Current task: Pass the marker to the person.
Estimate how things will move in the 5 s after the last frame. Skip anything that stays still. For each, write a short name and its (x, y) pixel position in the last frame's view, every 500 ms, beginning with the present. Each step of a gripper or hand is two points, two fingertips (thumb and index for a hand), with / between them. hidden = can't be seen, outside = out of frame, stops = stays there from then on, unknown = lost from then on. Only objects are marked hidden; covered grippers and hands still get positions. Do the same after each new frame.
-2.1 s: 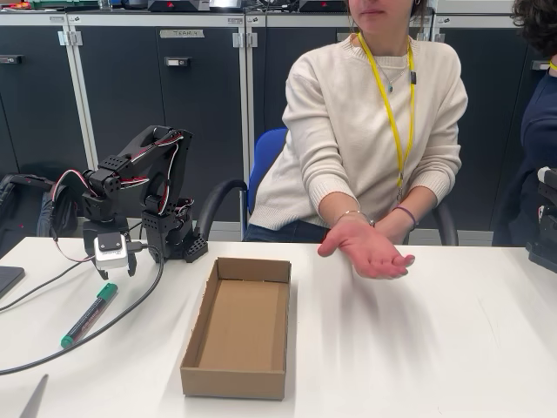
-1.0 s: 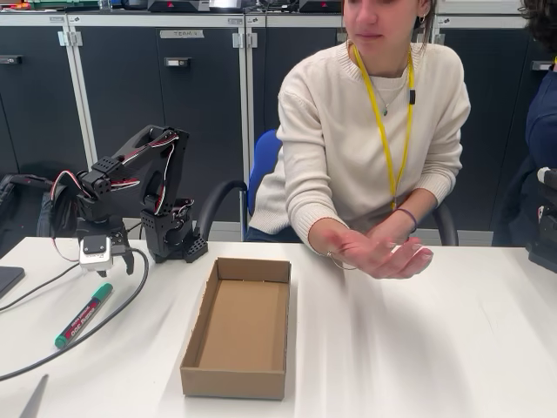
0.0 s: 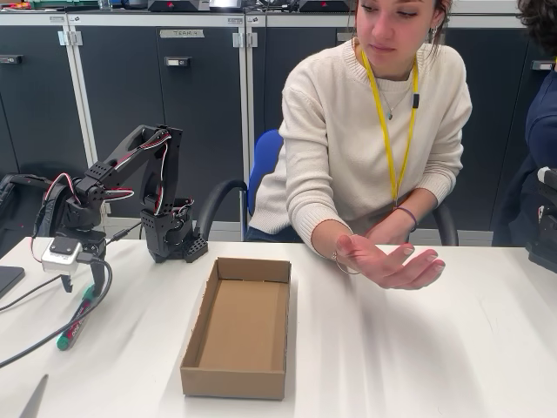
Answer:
green-capped marker: (78, 317) (78, 317) (77, 317) (70, 319) (65, 320) (43, 313) (47, 299) (105, 294) (148, 290) (145, 294) (162, 294)
hand on the left: (341, 239)/(412, 249) (341, 239)/(410, 247) (341, 239)/(409, 246) (331, 253)/(392, 278) (314, 276)/(365, 333) (312, 279)/(369, 336) (312, 280)/(371, 335) (313, 279)/(372, 334) (313, 278)/(372, 332) stops
hand on the right: (366, 236)/(362, 249) (365, 236)/(362, 249) (364, 236)/(362, 249) (364, 236)/(362, 249) (366, 236)/(362, 249) (366, 236)/(362, 249) (366, 236)/(362, 249) (366, 236)/(362, 249) (366, 236)/(362, 249) (365, 235)/(361, 248) (348, 224)/(342, 238)
gripper: (66, 300)/(92, 303) (75, 301)/(100, 303) (77, 304)/(97, 304) (73, 305)/(83, 306) (70, 306)/(80, 307) (52, 303)/(62, 304) (72, 299)/(83, 300) (158, 301)/(170, 300) (147, 290)/(157, 289) (150, 306)/(160, 305) (181, 316)/(193, 313)

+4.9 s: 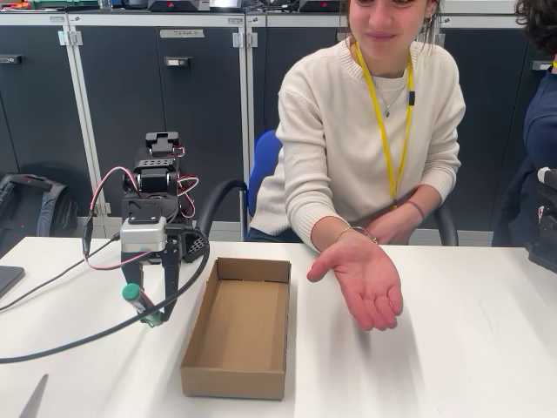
green-capped marker: (143, 305) (237, 251) (306, 209) (336, 201) (340, 201) (330, 204) (319, 219) (325, 220) (315, 221) (313, 223) (403, 320)
hand on the left: (309, 279)/(367, 329) (325, 286)/(389, 327) (340, 269)/(410, 304) (344, 270)/(412, 303) (354, 289)/(424, 319) (266, 276)/(312, 302) (247, 274)/(286, 306) (246, 280)/(285, 311) (247, 280)/(287, 311) (248, 273)/(286, 310) (335, 302)/(367, 327)
hand on the right: (364, 232)/(360, 246) (285, 193)/(268, 203) (317, 139)/(319, 128) (400, 154)/(403, 145) (370, 221)/(368, 228) (353, 243)/(348, 250) stops
second person's hand: outside outside outside outside outside outside (9, 146)/(14, 152) (33, 197)/(37, 201) stops
gripper: (170, 321)/(182, 319) (262, 284)/(272, 280) (320, 251)/(327, 246) (345, 237)/(350, 232) (346, 219)/(350, 214) (336, 229)/(341, 224) (325, 243)/(332, 238) (329, 245)/(334, 241) (320, 249)/(326, 244) (316, 252)/(326, 245) (315, 251)/(332, 239)

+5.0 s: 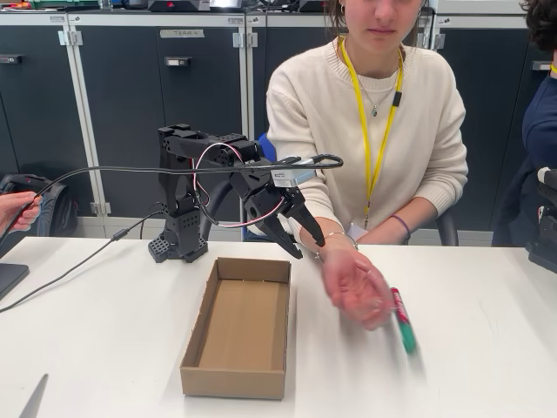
green-capped marker: (403, 320) (390, 269) (377, 217) (352, 223) (360, 228) (334, 239) (322, 239) (322, 241) hidden hidden hidden
hand on the left: (335, 302)/(367, 327) (356, 261)/(370, 282) (377, 221)/(372, 237) (359, 218)/(350, 237) (222, 82)/(215, 93) (82, 238)/(33, 275) (22, 225)/(19, 240) (3, 145)/(4, 162) (21, 163)/(20, 176) (40, 182)/(36, 191) (58, 200)/(52, 206)
hand on the right: (357, 240)/(350, 250) (361, 232)/(351, 247) (365, 225)/(352, 244) (354, 217)/(338, 240) (354, 221)/(346, 236) (324, 234)/(335, 245) (312, 235)/(326, 245) (312, 239)/(327, 246) (314, 240)/(328, 247) (316, 241)/(330, 247) (319, 241)/(331, 247)
second person's hand: (33, 198)/(38, 201) (27, 225)/(35, 225) (21, 252)/(31, 248) (17, 264)/(30, 266) (13, 274)/(25, 271) outside (4, 265)/(12, 269) outside outside outside (16, 241)/(23, 252)
gripper: (315, 251)/(332, 239) (303, 261)/(321, 250) (285, 277)/(305, 267) (275, 261)/(296, 252) (275, 247)/(297, 237) (264, 248)/(286, 239) (253, 255)/(274, 247) (205, 277)/(227, 272) (218, 261)/(240, 255) stops

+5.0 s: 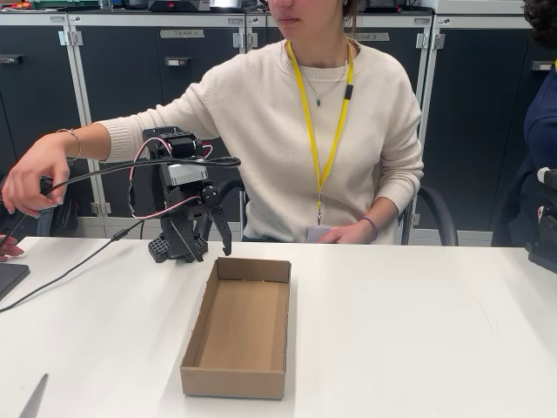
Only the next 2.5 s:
hand on the left: (58, 200)/(52, 206) (40, 219)/(33, 223) (46, 227)/(36, 227) (81, 214)/(72, 217) (101, 180)/(94, 196) (99, 156)/(106, 177)
gripper: (220, 260)/(242, 254) (220, 260)/(242, 254) (220, 261)/(242, 254) (224, 259)/(247, 252) (227, 259)/(249, 251) (231, 258)/(253, 250)

